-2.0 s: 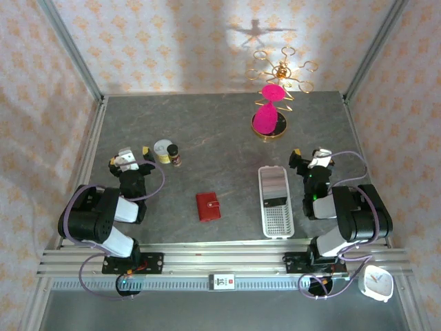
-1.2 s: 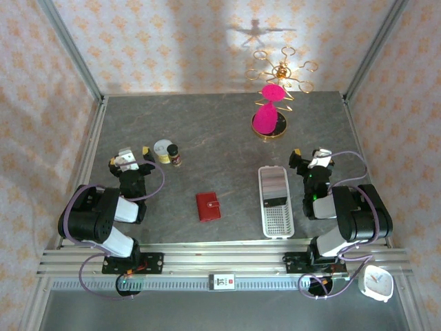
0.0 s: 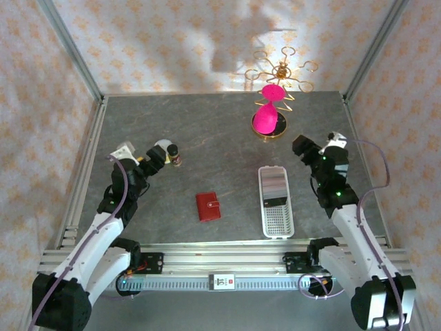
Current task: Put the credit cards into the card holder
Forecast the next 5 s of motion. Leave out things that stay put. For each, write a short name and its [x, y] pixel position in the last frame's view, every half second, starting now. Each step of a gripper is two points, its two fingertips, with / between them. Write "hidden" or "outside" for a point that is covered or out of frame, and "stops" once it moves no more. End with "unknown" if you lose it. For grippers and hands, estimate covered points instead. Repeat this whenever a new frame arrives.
red card holder: [208, 206] [208, 206] [208, 206] [209, 206] [211, 206] [213, 205] [215, 200] [214, 182] [214, 164] [214, 163] [210, 165]
robot's left gripper: [142, 158]/[158, 147] [172, 184]/[184, 179] [181, 200]/[190, 195] [187, 201]/[195, 197] [191, 206]/[199, 202] [199, 211]/[206, 209] [208, 205]/[209, 204] [204, 176]/[205, 176] [206, 171]/[206, 171] stops
robot's right gripper: [300, 137]/[316, 147] [237, 172]/[245, 172] [219, 196]/[219, 196] [214, 198]/[215, 198] [217, 201]/[218, 201] [220, 201]/[220, 201] [226, 199]/[228, 199] [231, 165]/[242, 167] [220, 167]/[234, 171] stops

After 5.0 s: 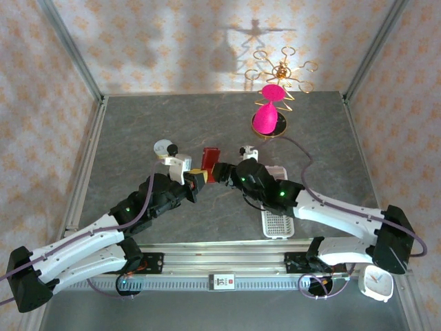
red card holder: [210, 165] [204, 159] [212, 161] [215, 169] [217, 184] [218, 203] [215, 200] stops
robot's left gripper: [205, 171]/[205, 171] [198, 166]/[198, 167] [205, 168]/[205, 168] [207, 172]/[207, 172] [209, 195]/[209, 195] [202, 202]/[210, 201] [195, 192]/[210, 190] [197, 194]/[213, 193] [194, 196]/[203, 195] [188, 203]/[194, 201] [195, 204]/[201, 203]
robot's right gripper: [217, 166]/[233, 169] [242, 162]/[256, 165] [231, 163]/[243, 164] [230, 165]/[233, 165] [235, 191]/[236, 191] [232, 200]/[232, 200] [226, 194]/[226, 194] [226, 194]/[226, 194] [232, 194]/[232, 194] [240, 198]/[240, 198] [237, 192]/[244, 193]

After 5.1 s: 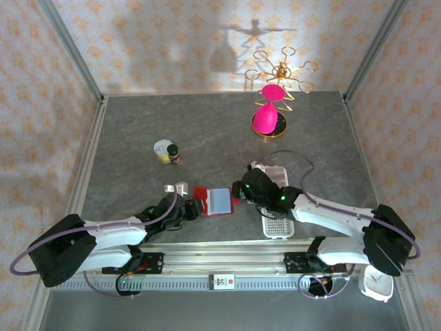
robot's right gripper: [235, 187]/[244, 188] [219, 192]/[229, 192] [218, 199]/[226, 199] [218, 202]/[227, 202] [217, 197]/[226, 197] [216, 202]/[225, 202] [211, 201]/[221, 202] [209, 198]/[218, 199] [219, 202]/[229, 202] [208, 201]/[221, 202] [199, 203]/[211, 204]

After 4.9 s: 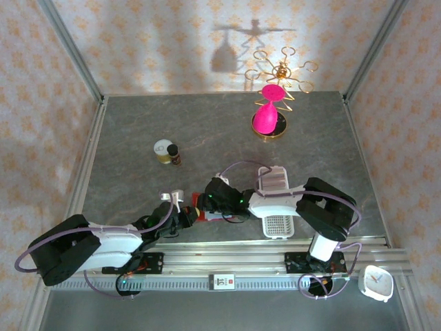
robot's left gripper: [198, 210]/[198, 210] [198, 209]/[199, 209] [191, 206]/[197, 204] [178, 201]/[183, 198] [175, 200]/[181, 197] [193, 196]/[197, 195] [204, 202]/[206, 202] [200, 205]/[202, 205] [199, 208]/[199, 208] stops
robot's right gripper: [200, 203]/[211, 204] [195, 201]/[206, 203] [191, 197]/[202, 200] [178, 190]/[188, 193] [202, 173]/[213, 176] [233, 178]/[255, 160] [274, 205]/[276, 182] [280, 207]/[278, 184] [273, 204]/[271, 183] [272, 202]/[270, 185] [273, 200]/[272, 191]

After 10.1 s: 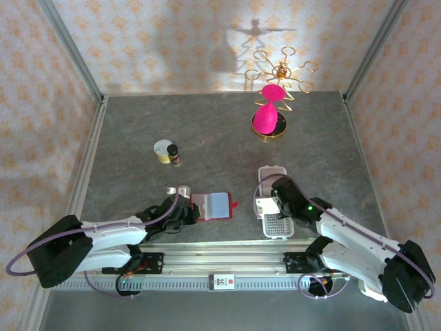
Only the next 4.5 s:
black credit card: hidden hidden hidden hidden [225, 185] [218, 201] [215, 202] [212, 203] [211, 204] [209, 205]
robot's left gripper: [199, 209]/[199, 209] [198, 210]/[198, 210] [198, 208]/[199, 208] [190, 204]/[199, 203] [185, 205]/[198, 203] [185, 207]/[197, 207] stops
robot's right gripper: [275, 197]/[275, 194] [275, 196]/[275, 195] [276, 194]/[276, 194] [256, 169]/[256, 169] [225, 195]/[226, 195] [221, 199]/[221, 199] [218, 200]/[218, 200] [215, 200]/[215, 200] [213, 202]/[213, 202] [214, 204]/[214, 204]

